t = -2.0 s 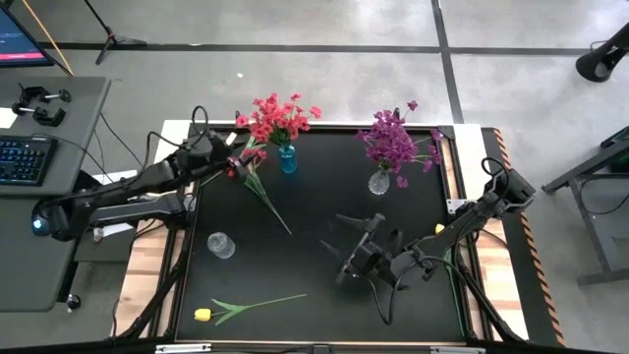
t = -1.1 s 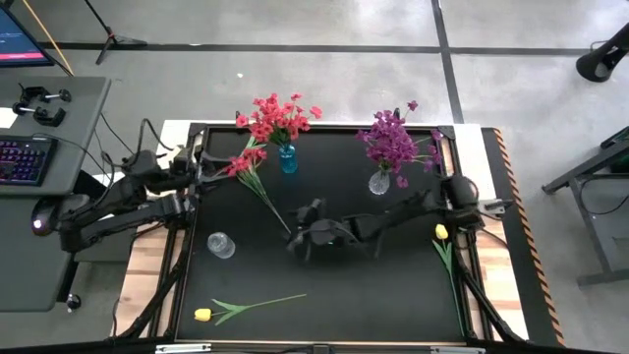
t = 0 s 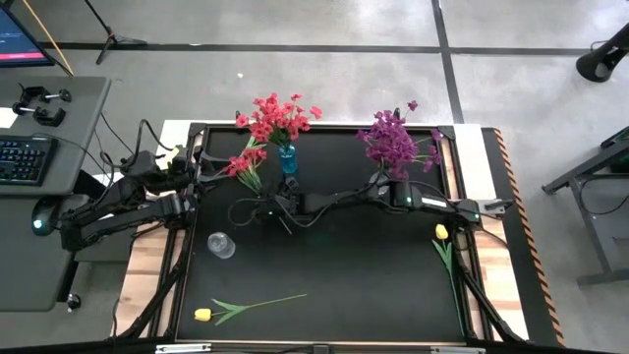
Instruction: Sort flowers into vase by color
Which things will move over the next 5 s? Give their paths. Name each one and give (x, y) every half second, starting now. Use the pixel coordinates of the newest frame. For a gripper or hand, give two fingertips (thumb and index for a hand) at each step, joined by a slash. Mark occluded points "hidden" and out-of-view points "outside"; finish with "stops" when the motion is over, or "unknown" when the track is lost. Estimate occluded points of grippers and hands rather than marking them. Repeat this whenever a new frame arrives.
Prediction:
red flower bunch: (253, 176) (252, 176) (244, 185) (269, 197) (286, 211) (277, 226) (270, 233) (246, 200) (228, 191) (224, 191) (223, 189)
left gripper: (229, 176)/(231, 161) (229, 176)/(231, 161) (227, 176)/(230, 161) (218, 175)/(221, 159) (211, 174)/(214, 156) (211, 172)/(213, 154) (215, 171)/(218, 152) (226, 191)/(230, 168) (252, 212)/(255, 186) (268, 214)/(270, 190) (272, 211)/(274, 191)
right gripper: (261, 207)/(274, 194) (266, 203)/(271, 199) (265, 203)/(268, 200) (294, 217)/(297, 213) (316, 231)/(318, 227) (316, 242)/(317, 238) (315, 242)/(315, 239) (291, 210)/(291, 206) (274, 204)/(274, 200) stops

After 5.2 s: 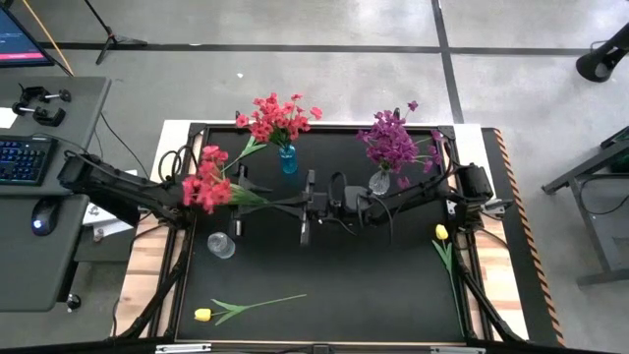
red flower bunch: (222, 187) (224, 189) (224, 188) (224, 188) (223, 176) (229, 161) (243, 139) (248, 131) stops
left gripper: (271, 209)/(273, 191) (272, 206)/(273, 194) (274, 205)/(274, 193) (275, 204)/(275, 193) (272, 188)/(271, 185) (270, 168)/(269, 166) (273, 149)/(271, 147) (276, 141)/(274, 138) stops
right gripper: (270, 205)/(270, 202) (271, 199)/(271, 196) (271, 198)/(271, 195) (271, 198)/(271, 195) (274, 196)/(280, 185) (287, 201)/(303, 178) (308, 214)/(324, 188) (316, 219)/(330, 195) stops

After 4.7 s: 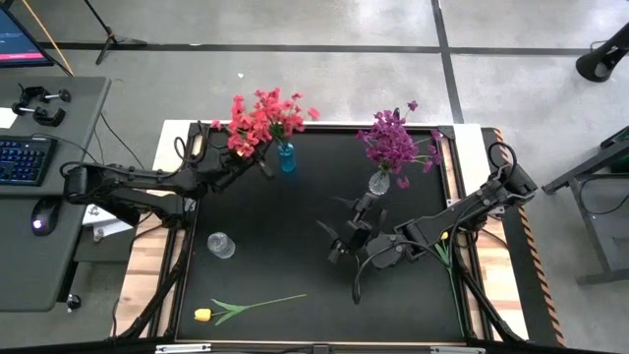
red flower bunch: (276, 117) (276, 116) (275, 115) (276, 108) (280, 101) stops
blue glass vase: (286, 157) (285, 157) (285, 156) (287, 149) (290, 143) stops
right gripper: (316, 221)/(331, 197) (316, 224)/(330, 200) (315, 227)/(329, 202) (314, 230)/(329, 204) (313, 232)/(328, 206) (310, 224)/(326, 199) (312, 176)/(329, 155) (324, 119)/(332, 99) (333, 93)/(336, 78) (330, 94)/(334, 82) (323, 101)/(327, 92)

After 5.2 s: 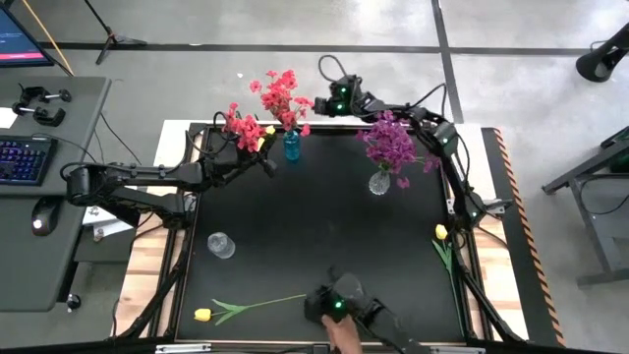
red flower bunch: (248, 131) (248, 131) (248, 131) (252, 128) (258, 125) (266, 123) (270, 118) (269, 105) (290, 105) (291, 99) (285, 105)
red flower bunch: (282, 102) (282, 102) (281, 104) (282, 104) (281, 106) (278, 110) (277, 115) (284, 119) (298, 110) (299, 102) (291, 108)
blue glass vase: (292, 146) (292, 146) (291, 147) (292, 147) (292, 147) (291, 148) (291, 151) (289, 159) (286, 164) (284, 161) (269, 160)
left gripper: (277, 137)/(275, 134) (277, 137)/(275, 134) (277, 137)/(275, 134) (280, 134)/(278, 131) (283, 134)/(281, 131) (287, 136)/(284, 133) (289, 138)/(282, 131) (289, 138)/(269, 122) (290, 143)/(270, 127) (286, 157)/(271, 138) (273, 164)/(264, 149)
right gripper: (313, 111)/(316, 104) (302, 123)/(304, 117) (298, 129)/(297, 121) stops
hand on the right: (324, 318)/(338, 311) (322, 334)/(335, 325) (318, 350)/(331, 341) stops

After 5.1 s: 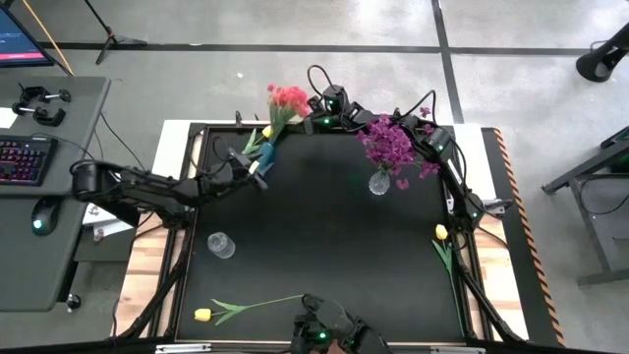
left gripper: (269, 165)/(261, 152) (263, 148)/(258, 143) (269, 139)/(257, 129) (275, 142)/(257, 127) (286, 132)/(269, 116) (294, 118)/(277, 105) (294, 119)/(274, 109) (292, 126)/(272, 114) (290, 128)/(272, 117) (287, 128)/(274, 120) (284, 126)/(278, 122)
right gripper: (298, 128)/(297, 120) (298, 128)/(297, 120) (292, 121)/(293, 114) (308, 83)/(309, 77) (348, 38)/(351, 32) (384, 26)/(388, 20) (412, 46)/(415, 40) (405, 65)/(408, 60) (399, 71)/(402, 66) stops
hand on the right: (313, 351)/(331, 340) (313, 351)/(331, 340) (316, 348)/(332, 338) (329, 332)/(342, 322) (356, 306)/(372, 292) (379, 294)/(395, 276) outside outside outside outside outside

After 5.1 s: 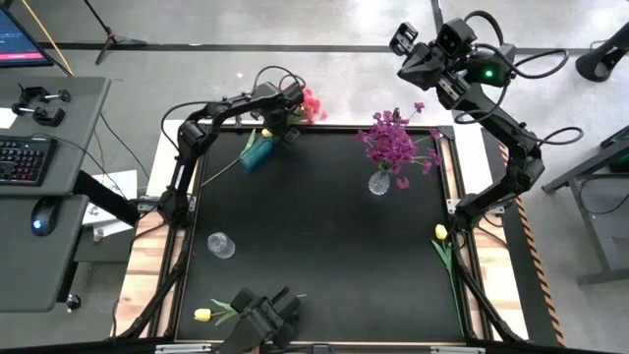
red flower bunch: (295, 110) (310, 86) (334, 81) (344, 86) (330, 100) (322, 113) (315, 117) (309, 120) stops
red flower bunch: (299, 114) (314, 90) (338, 86) (348, 89) (336, 101) (328, 112) (320, 116) (313, 119) stops
blue glass vase: (258, 153) (280, 144) (303, 145) (318, 150) (315, 158) (313, 164) stops
left gripper: (283, 126)/(279, 122) (301, 106)/(297, 103) (324, 105)/(320, 101) (335, 113)/(332, 109) (326, 131)/(322, 127) (320, 147)/(314, 139) (315, 151)/(305, 135) (298, 157)/(288, 136) (265, 166)/(256, 146) (259, 160)/(240, 147) (255, 158)/(235, 147)
right gripper: (397, 75)/(400, 70) (397, 75)/(400, 70) (397, 75)/(400, 70) (397, 73)/(400, 68) (394, 68)/(397, 63) (391, 64)/(393, 59) (387, 65)/(389, 60) (385, 67)/(387, 62) (382, 69)/(384, 64) (371, 71)/(373, 66) (370, 71)/(372, 66)

